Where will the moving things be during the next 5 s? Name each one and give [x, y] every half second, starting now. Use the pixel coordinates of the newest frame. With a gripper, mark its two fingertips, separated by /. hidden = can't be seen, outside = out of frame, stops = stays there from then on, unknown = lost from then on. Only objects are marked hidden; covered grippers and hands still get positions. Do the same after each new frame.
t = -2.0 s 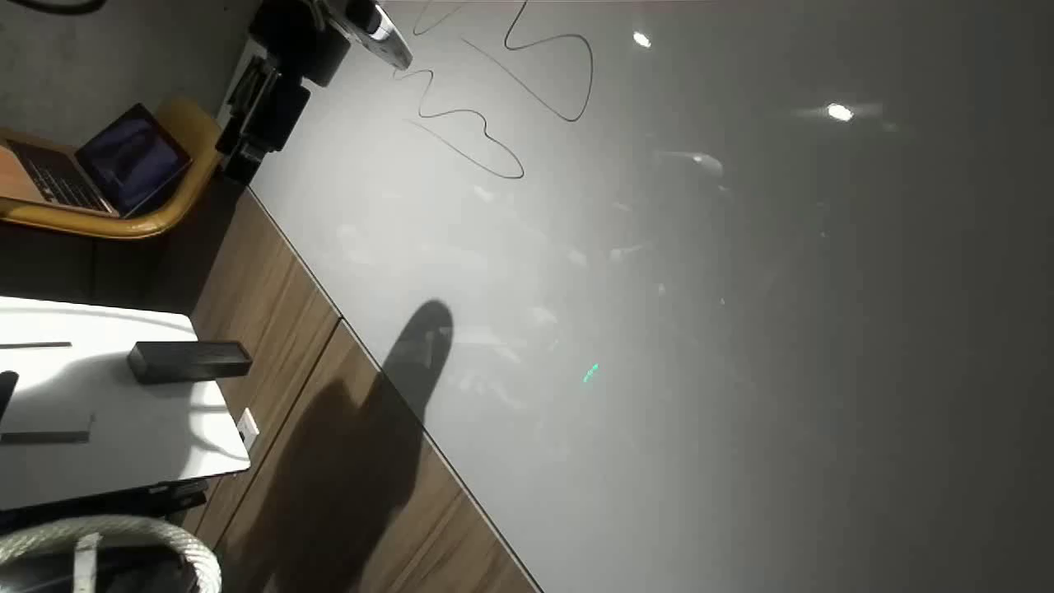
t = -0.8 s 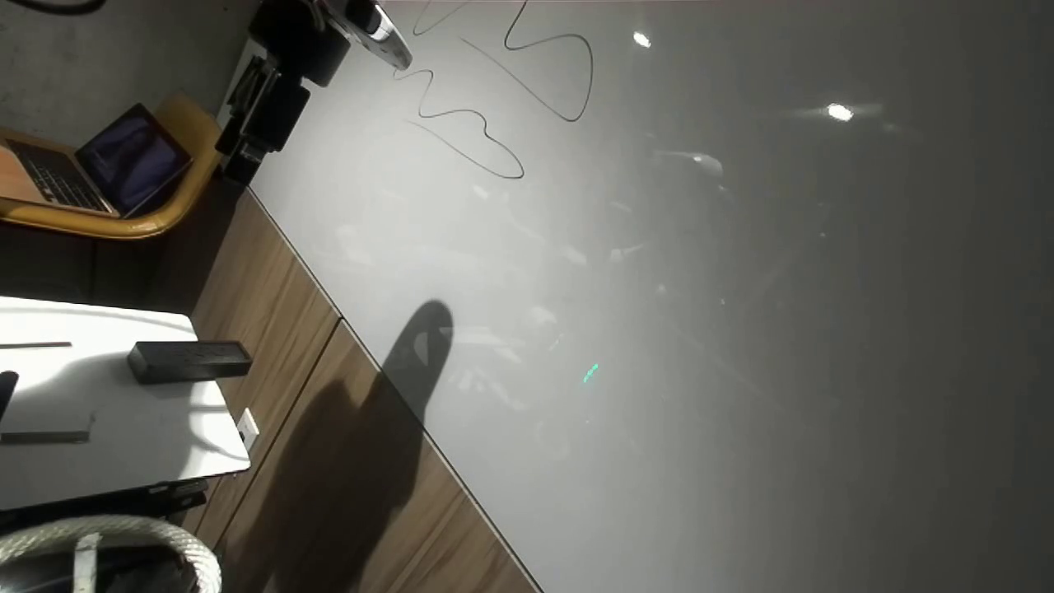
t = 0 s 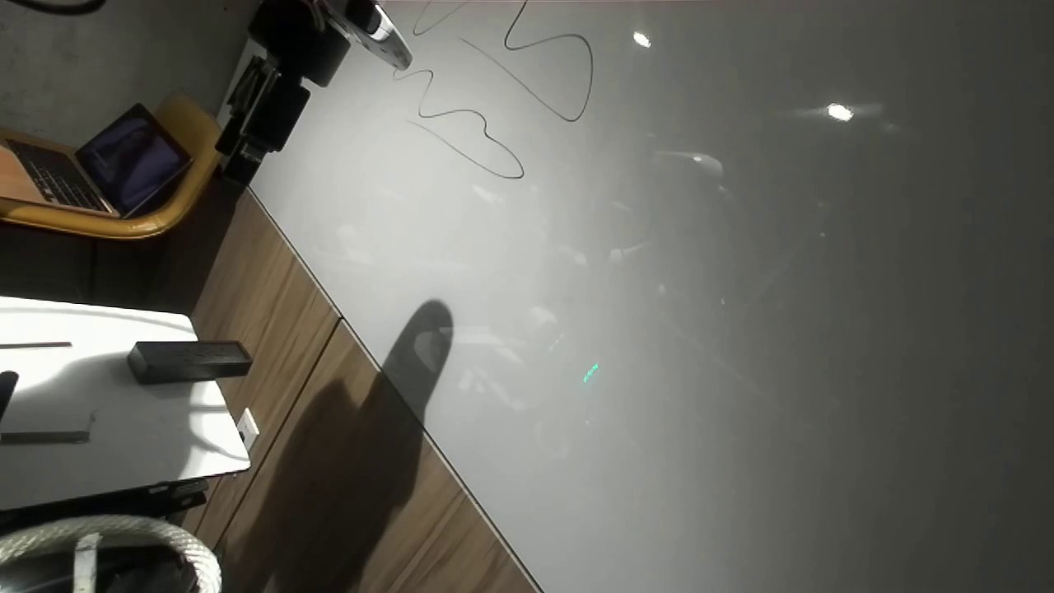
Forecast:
gripper: [235, 180]/[226, 157] [235, 180]/[226, 157] [233, 187]/[214, 163] [230, 209]/[208, 183] [208, 255]/[188, 225] [194, 283]/[163, 252] [187, 324]/[154, 291] [186, 338]/[151, 304] [197, 349]/[161, 315] [198, 359]/[164, 325] [195, 358]/[161, 324]

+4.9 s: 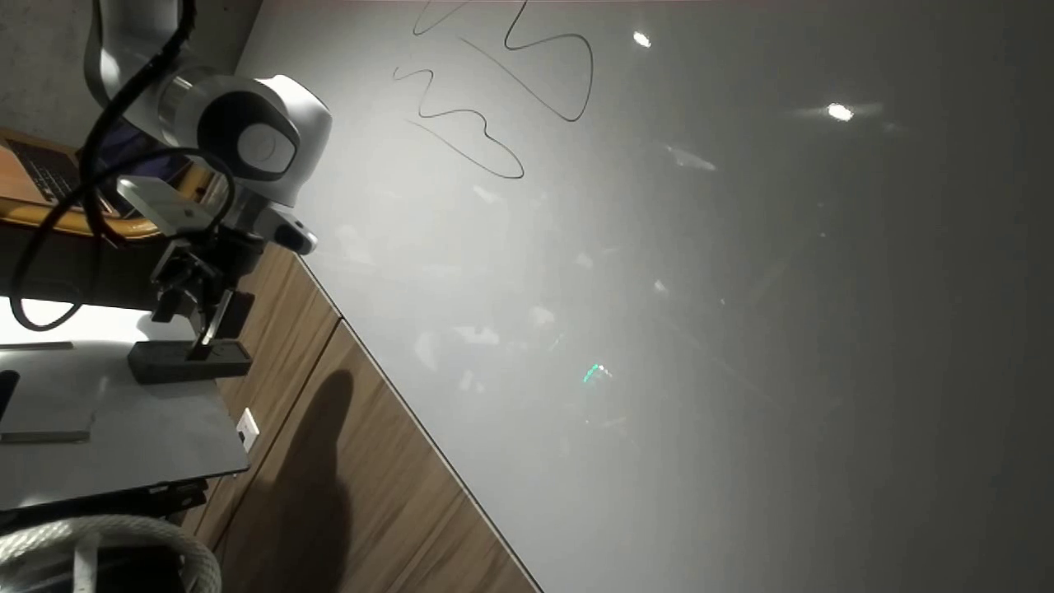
black whiteboard eraser: [189, 361] [189, 361] [189, 361] [189, 361] [189, 361] [190, 360] [192, 354] [194, 349] [205, 331] [242, 263] [300, 166]
gripper: [196, 359]/[161, 324] [194, 360]/[160, 326] [190, 374]/[157, 338] [185, 376]/[153, 339] [181, 370]/[157, 344] [177, 368]/[158, 348] [177, 366]/[157, 346] [182, 357]/[161, 337] [193, 347]/[172, 329] [231, 274]/[207, 260] [300, 168]/[275, 158]

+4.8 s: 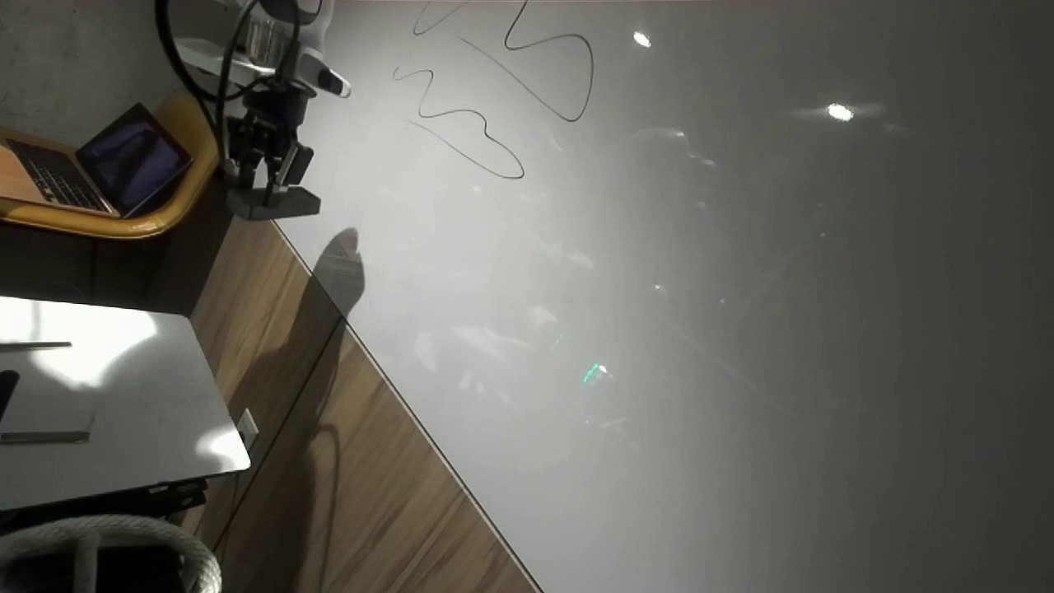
black whiteboard eraser: [273, 203] [339, 111] [405, 20] hidden [420, 36] [422, 32] [426, 26] [421, 21] [408, 18] [414, 16] [455, 13]
gripper: [270, 208]/[246, 197] [339, 111]/[315, 102] [403, 24]/[380, 17] outside [422, 34]/[401, 30] [414, 66]/[394, 62] [417, 55]/[398, 52] [444, 6]/[423, 6] [409, 23]/[389, 22] [416, 23]/[396, 25] [456, 16]/[435, 21]

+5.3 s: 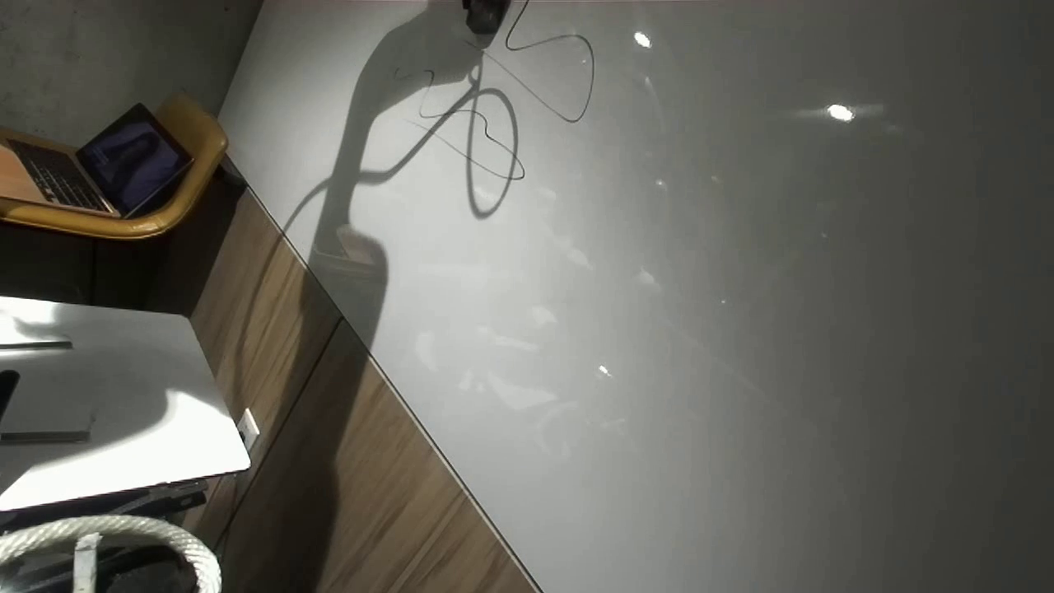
black whiteboard eraser: [489, 8] [525, 29] [561, 49] [587, 77] [562, 80] [534, 50] [506, 10] [492, 7] [547, 42] [591, 82] [597, 121]
gripper: [493, 4]/[471, 10] outside [604, 18]/[577, 22] [589, 89]/[562, 89] [563, 93]/[538, 92] [534, 60]/[510, 59] [511, 13]/[487, 12] [499, 6]/[475, 6] [523, 43]/[499, 43] [625, 86]/[595, 88] [596, 138]/[568, 137]

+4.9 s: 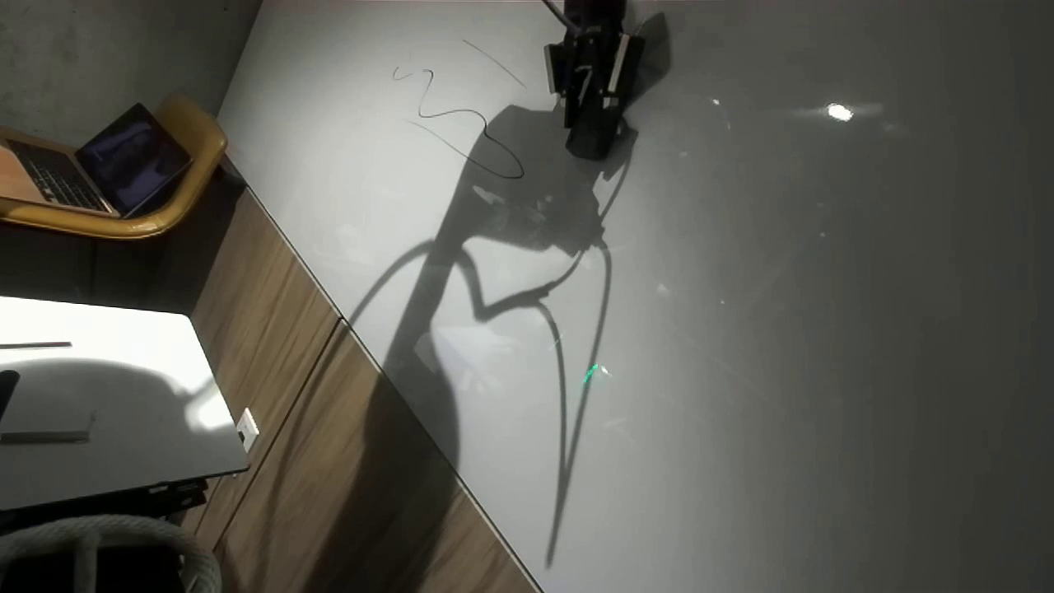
black whiteboard eraser: [599, 119] [585, 138] [578, 140] [562, 96] [522, 74] [481, 65] [442, 64] [408, 74] [383, 86] [396, 88] [422, 101]
gripper: [601, 131]/[573, 130] [580, 160]/[553, 157] [581, 152]/[554, 150] [565, 104]/[539, 103] [526, 83]/[501, 82] [479, 75]/[456, 74] [440, 65]/[418, 63] [398, 85]/[378, 82] [382, 98]/[362, 95] [387, 105]/[367, 100] [425, 97]/[405, 94]

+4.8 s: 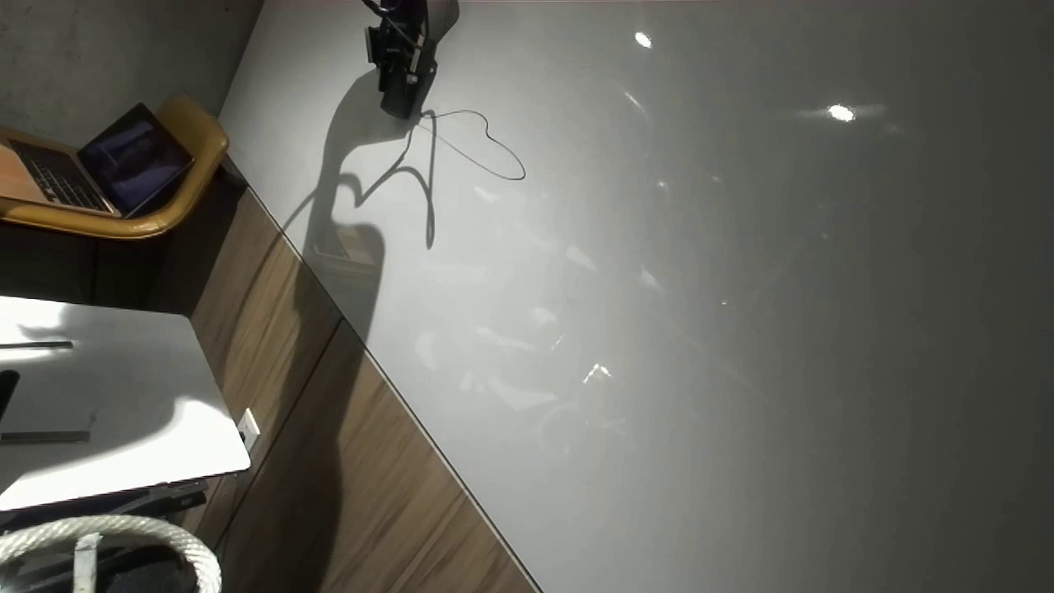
black whiteboard eraser: [408, 87] [443, 121] [478, 154] [509, 172] [519, 159] [508, 152] [495, 148] [476, 143] [451, 135] [423, 117] [408, 109]
gripper: [406, 99]/[387, 94] [452, 108]/[432, 105] [481, 167]/[461, 162] [505, 191]/[486, 185] [518, 170]/[500, 164] [503, 169]/[485, 162] [499, 168]/[481, 162] [474, 160]/[457, 156] [447, 147]/[431, 144] [413, 124]/[397, 119] [407, 121]/[392, 117]

